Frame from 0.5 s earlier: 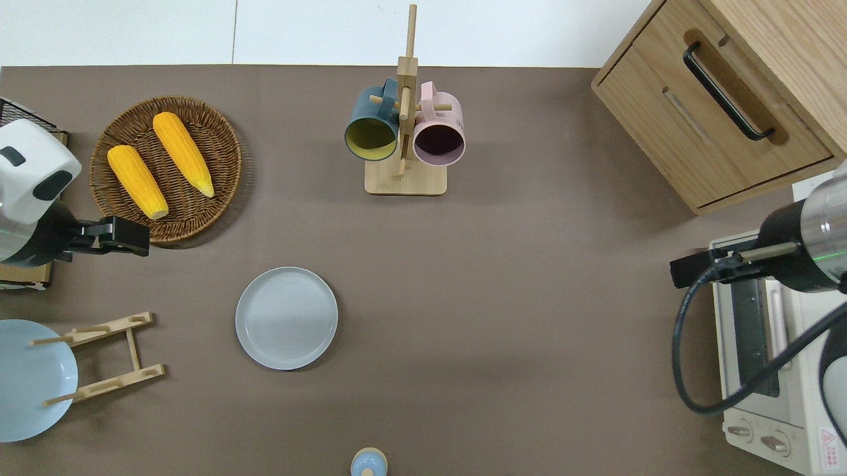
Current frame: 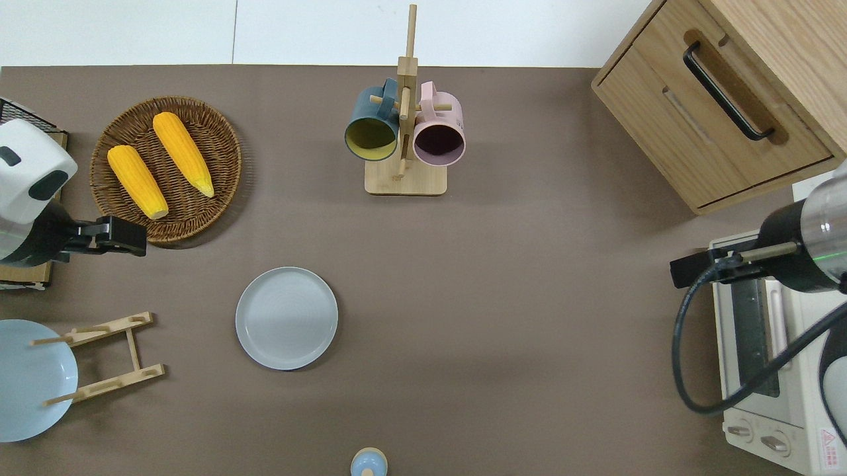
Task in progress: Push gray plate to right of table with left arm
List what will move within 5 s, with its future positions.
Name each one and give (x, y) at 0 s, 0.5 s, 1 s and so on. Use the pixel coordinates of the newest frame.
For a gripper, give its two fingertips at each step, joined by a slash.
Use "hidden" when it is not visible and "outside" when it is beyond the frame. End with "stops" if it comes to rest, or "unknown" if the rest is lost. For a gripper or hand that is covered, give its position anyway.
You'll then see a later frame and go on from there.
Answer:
gray plate: (286, 317) (286, 317) (286, 317) (286, 317) (286, 317) (287, 318) (290, 319) (290, 319) (298, 318) (331, 316) (363, 314)
robot's left gripper: (142, 250)/(71, 256) (142, 250)/(71, 257) (148, 274)/(79, 281) (186, 318)/(125, 328) (240, 333)/(187, 345) (260, 330)/(212, 341) (260, 328)/(235, 334) (247, 329)/(245, 329) (247, 329)/(246, 329) (269, 330)/(267, 331) (317, 334)/(315, 335)

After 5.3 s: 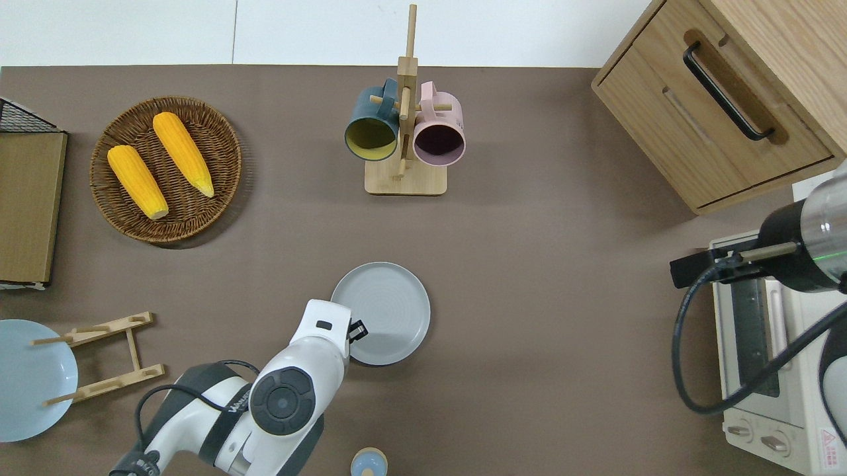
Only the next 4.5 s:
gray plate: (380, 313) (433, 308) (439, 308) (453, 307) stops
robot's left gripper: (348, 335)/(347, 336) (390, 334)/(388, 335) (413, 334)/(412, 335) (419, 334)/(415, 337) (432, 324)/(403, 345) (422, 314)/(381, 338) (364, 295)/(312, 313) (284, 285)/(223, 298) (205, 277)/(135, 283) (199, 280)/(127, 279)

